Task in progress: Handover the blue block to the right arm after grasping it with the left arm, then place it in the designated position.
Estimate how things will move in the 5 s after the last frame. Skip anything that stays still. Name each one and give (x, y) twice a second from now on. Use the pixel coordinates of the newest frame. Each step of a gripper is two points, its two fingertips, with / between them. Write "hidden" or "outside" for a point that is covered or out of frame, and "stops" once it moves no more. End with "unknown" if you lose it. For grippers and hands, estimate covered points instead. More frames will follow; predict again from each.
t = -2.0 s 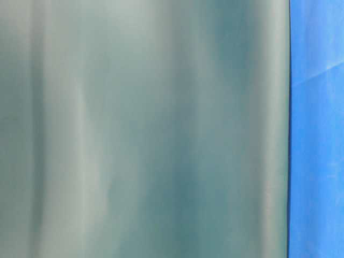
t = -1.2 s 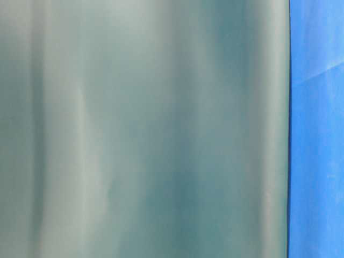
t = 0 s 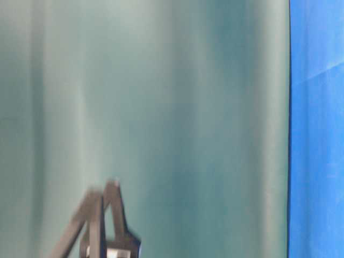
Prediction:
left gripper: (95, 190)/(113, 181) (98, 70)/(114, 81) (120, 51)/(132, 68) (192, 51)/(193, 70) (215, 64)/(211, 82) (220, 67)/(214, 84) (218, 64)/(214, 83) (277, 68)/(274, 83) (343, 73)/(343, 82) outside outside

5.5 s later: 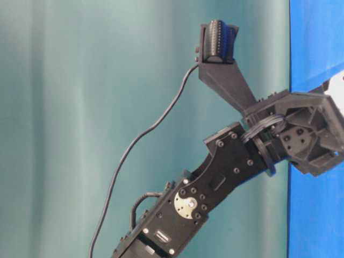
blue block: hidden hidden (249, 78) (180, 81) (163, 84) (157, 85) (147, 87) (113, 104) (90, 122) (87, 127) (87, 127)
left gripper: outside outside (268, 76)/(255, 86) (196, 77)/(187, 94) (178, 81)/(170, 99) (172, 81)/(165, 101) (160, 83)/(156, 105) (121, 97)/(126, 122) (93, 113)/(108, 137) (90, 118)/(106, 141) (90, 118)/(106, 140)

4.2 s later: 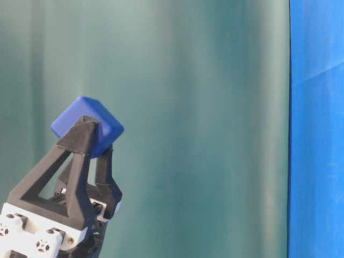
blue block: (88, 127) (87, 127) (87, 127) (86, 127) (85, 126) (85, 126) (85, 126) (85, 126) (85, 126) (85, 126) (80, 126)
right gripper: outside outside outside outside outside outside outside outside outside (114, 106)/(49, 125) (113, 138)/(46, 152)

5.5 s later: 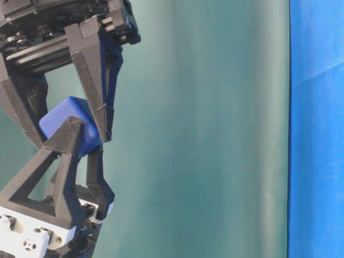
blue block: (74, 127) (75, 126) (70, 104) (65, 81) (60, 58) (59, 50) (58, 41) (67, 31) (75, 27) stops
left gripper: (77, 118)/(97, 141) (77, 118)/(97, 141) (73, 128)/(96, 142) (69, 137)/(94, 143) (65, 147)/(93, 144) (64, 149)/(93, 145) stops
right gripper: (106, 141)/(45, 152) (106, 141)/(45, 152) (99, 118)/(44, 130) (91, 95)/(42, 108) (84, 71)/(41, 86) (76, 60)/(42, 77) (69, 49)/(43, 68) (63, 44)/(62, 61) (67, 44)/(77, 58) stops

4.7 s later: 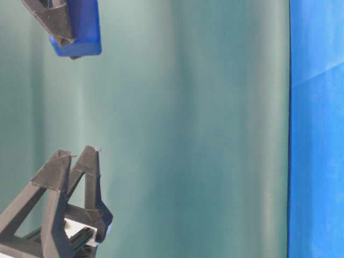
blue block: (75, 27) (78, 26) (120, 7) (140, 0) (151, 0) (261, 43) hidden hidden hidden hidden hidden
right gripper: (67, 44)/(76, 58) (71, 43)/(80, 57) (117, 15)/(124, 29) (142, 2)/(148, 10) (155, 0)/(158, 9) (274, 57)/(260, 66) (334, 86)/(323, 96) (343, 94)/(343, 103) (343, 96)/(343, 106) (343, 98)/(343, 107) (343, 93)/(343, 107)

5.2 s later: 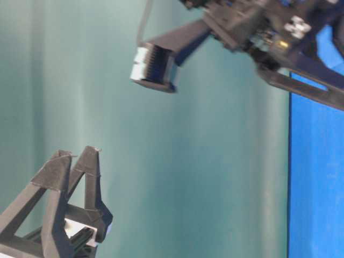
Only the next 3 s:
right gripper: (343, 88)/(343, 106) (222, 66)/(220, 74) (138, 42)/(137, 48) (105, 30)/(108, 47) (75, 27)/(89, 48) (65, 27)/(85, 49) (66, 27)/(85, 49)

